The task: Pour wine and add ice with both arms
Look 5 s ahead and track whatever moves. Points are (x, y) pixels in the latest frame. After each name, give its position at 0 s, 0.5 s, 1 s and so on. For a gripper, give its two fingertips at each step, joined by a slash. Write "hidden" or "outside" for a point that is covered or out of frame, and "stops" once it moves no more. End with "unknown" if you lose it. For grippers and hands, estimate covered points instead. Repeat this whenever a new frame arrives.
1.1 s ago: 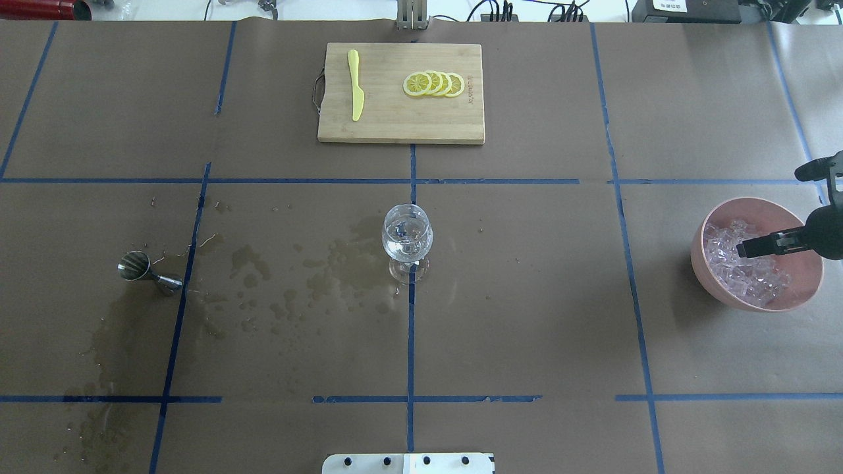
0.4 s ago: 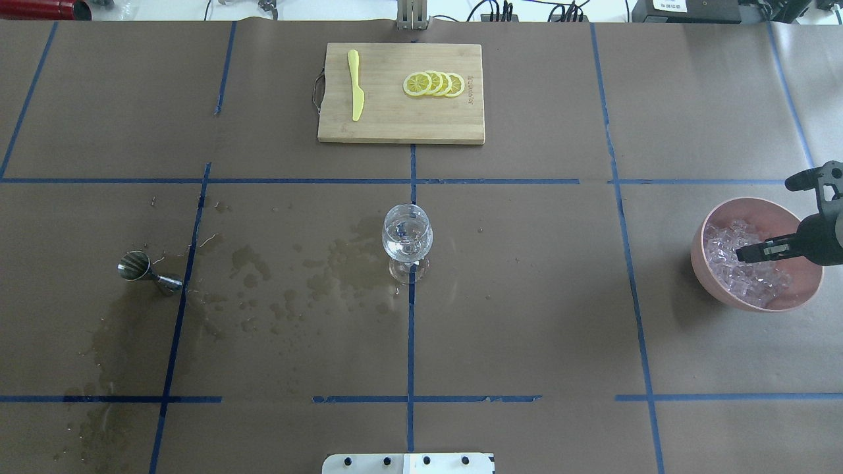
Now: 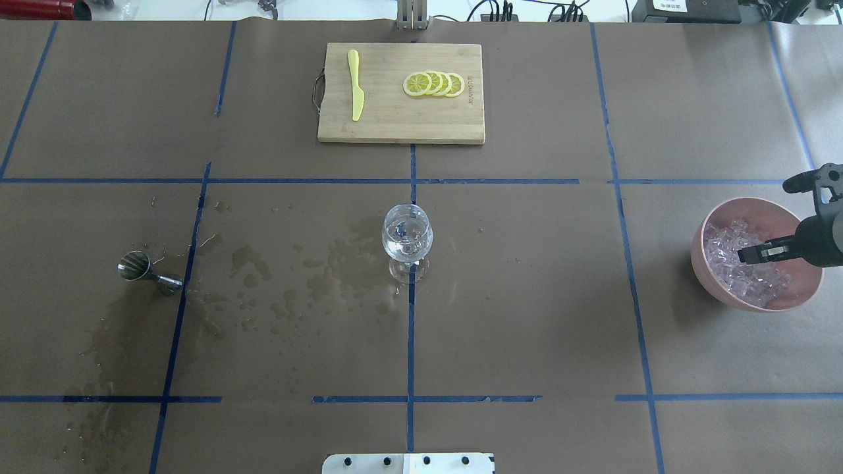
clear ice cube: (739, 257) (739, 252) (711, 213) (659, 168) (566, 162) hidden hidden hidden hidden hidden hidden
robot's right gripper: (738, 257)/(765, 251) (740, 253)/(750, 251) (722, 218)/(732, 216) (661, 166)/(671, 164) (558, 158)/(569, 157) (485, 190)/(498, 189) (422, 208)/(435, 207) (398, 226)/(411, 225) (394, 230)/(408, 229) (396, 226)/(410, 226) (399, 223)/(413, 223)

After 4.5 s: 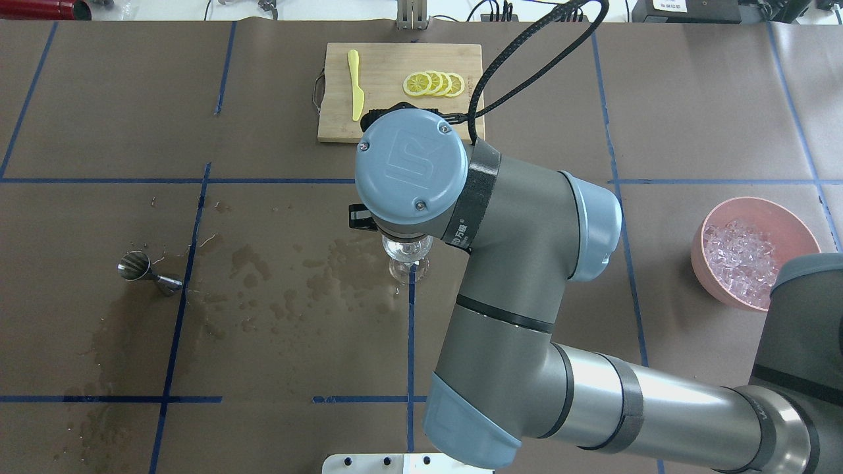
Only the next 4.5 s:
robot's right gripper: (396, 226)/(410, 225) (399, 223)/(414, 222) (385, 221)/(429, 219) (422, 197)/(481, 191) (536, 172)/(594, 155) (694, 168)/(744, 143) outside outside stops

